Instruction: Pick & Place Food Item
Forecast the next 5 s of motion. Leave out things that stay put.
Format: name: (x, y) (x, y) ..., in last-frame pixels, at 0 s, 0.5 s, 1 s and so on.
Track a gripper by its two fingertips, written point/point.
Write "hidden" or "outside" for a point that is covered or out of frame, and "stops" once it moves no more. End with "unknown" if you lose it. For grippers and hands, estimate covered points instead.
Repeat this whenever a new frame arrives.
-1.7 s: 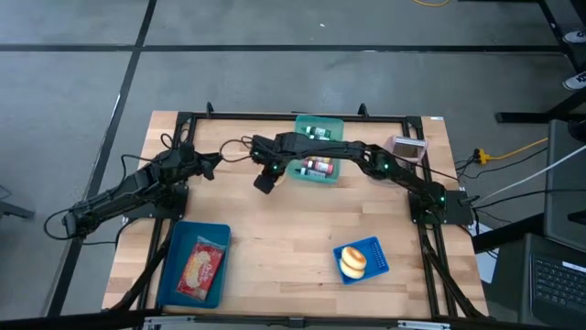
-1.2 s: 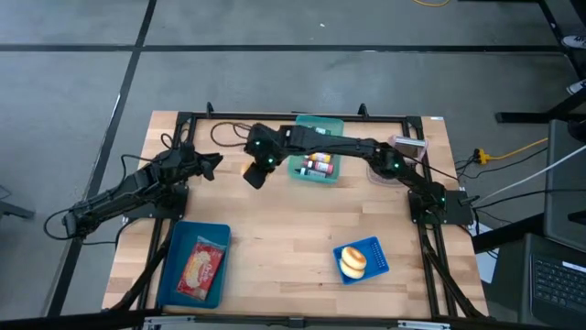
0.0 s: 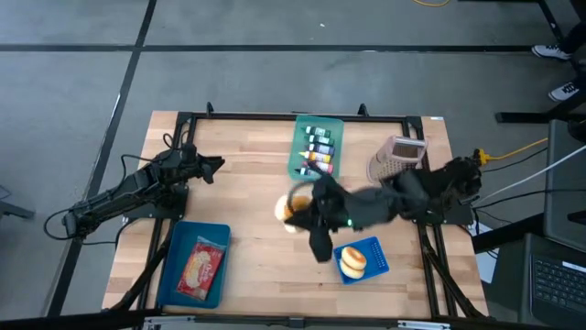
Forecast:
pale round bun: (294, 213) (320, 220) (345, 228) (362, 235) (367, 242) (371, 248) (368, 253) stops
robot's right gripper: (286, 219)/(287, 218) (325, 204)/(325, 203) (354, 216)/(353, 215) (362, 236)/(362, 236) (369, 243)/(369, 243) (369, 246)/(369, 246) (368, 252)/(366, 253) (366, 253)/(365, 254) (366, 256)/(366, 258) stops

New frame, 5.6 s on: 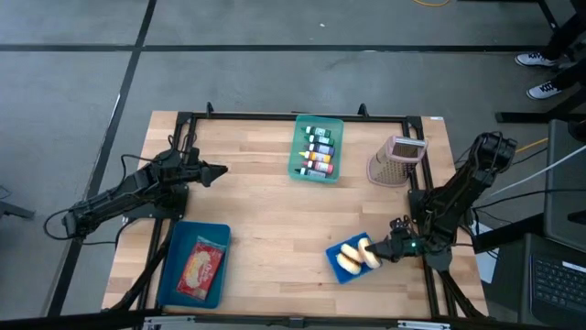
robot's left gripper: (226, 168)/(228, 170) (226, 169)/(229, 171) (227, 171)/(229, 173) (228, 171)/(229, 173) (228, 171)/(230, 174) (225, 160)/(223, 164) (209, 148)/(205, 153) (222, 143)/(218, 151) (247, 148)/(244, 156) (256, 159)/(255, 167) (267, 165)/(266, 173)
robot's right gripper: (365, 248)/(366, 251) (365, 250)/(367, 254) (366, 244)/(366, 250) (374, 222)/(369, 225) (362, 210)/(359, 208) (327, 239)/(325, 234) (305, 252)/(305, 252) (276, 224)/(276, 224) (266, 220)/(266, 220) (351, 263)/(351, 263) (369, 275)/(369, 275)

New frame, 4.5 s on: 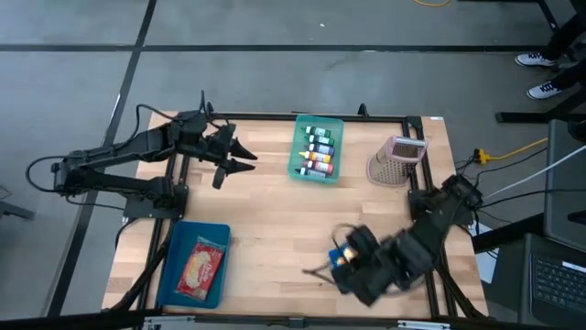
pale round bun: hidden (367, 252) (367, 252) (367, 252) (367, 252) (367, 251) (367, 249) (364, 240) stops
small blue basket: (356, 260) (356, 260) (356, 260) (356, 260) (357, 260) (357, 260) (357, 258) (355, 249) stops
golden round bun: (355, 258) (355, 258) (355, 258) (355, 258) (356, 257) (356, 257) (356, 255) (354, 247) stops
robot's left gripper: (256, 159)/(255, 167) (267, 165)/(266, 173) (268, 165)/(267, 173) (268, 167)/(267, 174) (268, 166)/(267, 174) (268, 167)/(267, 174) (268, 166)/(267, 174) (268, 166)/(267, 174) (269, 165)/(268, 173) (271, 146)/(273, 153) (228, 104)/(229, 111)
robot's right gripper: (351, 263)/(351, 263) (369, 275)/(369, 275) (365, 268)/(365, 268) (370, 252)/(370, 252) (364, 262)/(364, 262) (372, 251)/(372, 251) (368, 256)/(368, 256) (364, 255)/(364, 255) (371, 230)/(371, 230) (365, 191)/(365, 191) (363, 167)/(363, 167)

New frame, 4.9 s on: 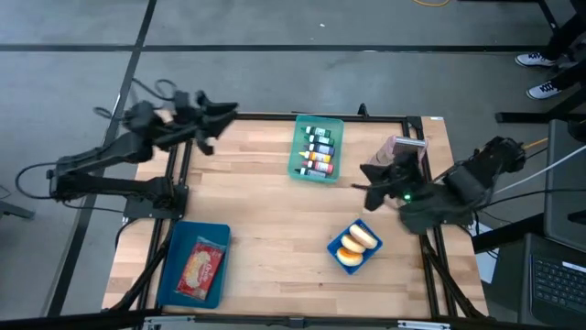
robot's left gripper: (241, 106)/(241, 113) (194, 99)/(194, 103) (176, 105)/(175, 109) (186, 142)/(183, 148) (190, 155)/(188, 160) (215, 162)/(214, 166) (231, 171)/(230, 174) stops
robot's right gripper: (361, 167)/(361, 166) (396, 165)/(396, 163) (383, 184)/(383, 181) (403, 205)/(402, 201) (399, 224)/(398, 221) (403, 230)/(401, 228) (393, 226)/(392, 224) (414, 229)/(412, 227) (442, 209)/(439, 207) (451, 218)/(448, 217) (446, 223)/(443, 222)

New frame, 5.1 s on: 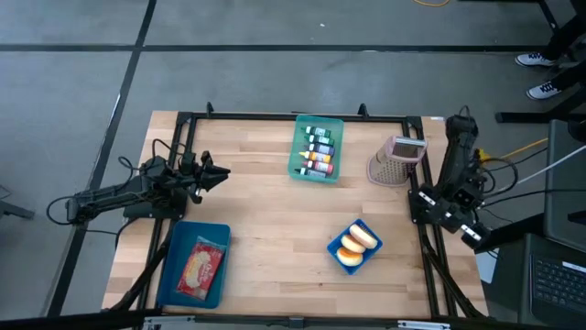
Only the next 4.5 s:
robot's right gripper: (442, 224)/(439, 222) (419, 218)/(417, 216) (383, 230)/(382, 228) (386, 236)/(385, 234) stops

